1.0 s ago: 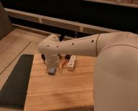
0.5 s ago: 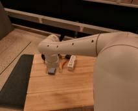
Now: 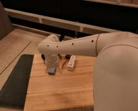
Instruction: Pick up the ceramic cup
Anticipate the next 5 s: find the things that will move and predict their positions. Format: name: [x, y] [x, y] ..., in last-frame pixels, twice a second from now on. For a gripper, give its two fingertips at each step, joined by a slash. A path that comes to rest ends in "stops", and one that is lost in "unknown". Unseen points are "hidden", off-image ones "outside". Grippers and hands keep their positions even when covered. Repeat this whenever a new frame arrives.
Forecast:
robot's right gripper: [48, 73]/[62, 72] [48, 73]/[62, 72] [48, 73]/[62, 72] [50, 65]/[62, 63] [54, 51]/[66, 51] [58, 50]/[70, 50] [67, 42]/[79, 43] [66, 42]/[77, 44] [67, 42]/[78, 43] [66, 44]/[77, 46] [66, 49]/[76, 50]

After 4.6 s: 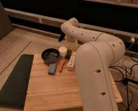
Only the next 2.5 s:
white ceramic cup: [63, 52] [63, 52] [63, 51] [63, 49] [62, 43] [61, 37]
robot's right gripper: [66, 45]/[77, 47] [65, 50]/[75, 51] [64, 51]/[73, 52] [67, 51]/[69, 51] [66, 42]/[66, 42] [66, 38]/[67, 38]

